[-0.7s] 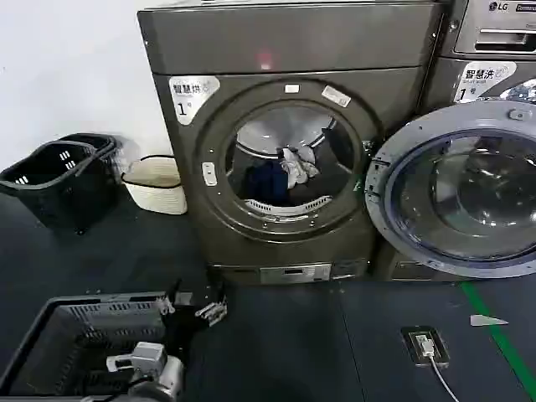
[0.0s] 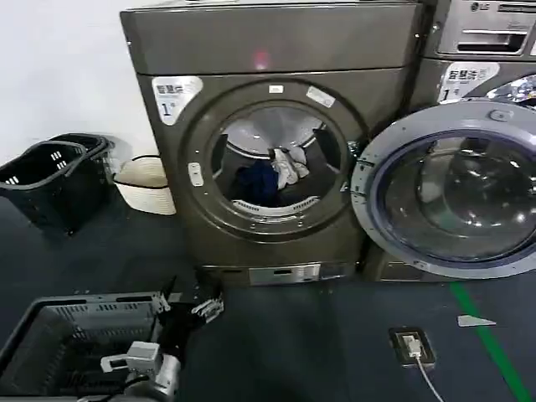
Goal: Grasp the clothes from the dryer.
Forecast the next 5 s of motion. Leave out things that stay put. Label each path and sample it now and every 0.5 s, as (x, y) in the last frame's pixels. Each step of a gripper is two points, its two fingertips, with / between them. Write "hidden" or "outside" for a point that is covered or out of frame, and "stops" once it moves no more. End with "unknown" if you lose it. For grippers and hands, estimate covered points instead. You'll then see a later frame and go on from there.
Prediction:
dark blue garment: (256, 183) (244, 183) (231, 183) (217, 183) (209, 184) (210, 190) (206, 201) (207, 210) (203, 221) (200, 232) (199, 244)
black two-finger gripper: (175, 276)/(220, 280) (172, 277)/(219, 279) (169, 278)/(218, 279) (169, 277)/(218, 277) (170, 274)/(217, 274) (168, 271)/(215, 273) (166, 268)/(212, 271) stops

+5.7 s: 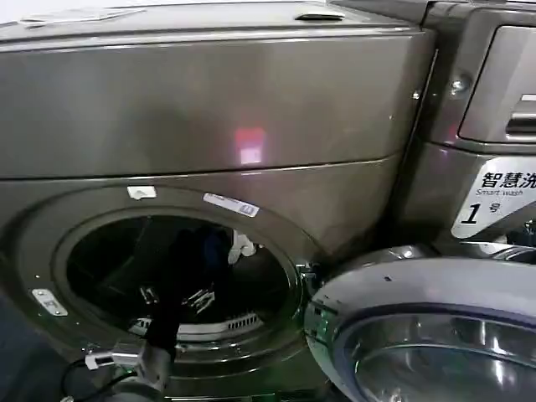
dark blue garment: (198, 260) (199, 257) (199, 257) (199, 257) (199, 257) (199, 257) (198, 260) (196, 260) (205, 257) stops
black two-finger gripper: (163, 264)/(209, 268) (169, 247)/(211, 250) (181, 224)/(214, 228) (196, 228)/(225, 231) (196, 240)/(219, 244) (194, 255)/(206, 266) (192, 263)/(198, 272) (192, 261)/(196, 266) (202, 243)/(206, 246) (205, 225)/(210, 227) (201, 215)/(205, 216)

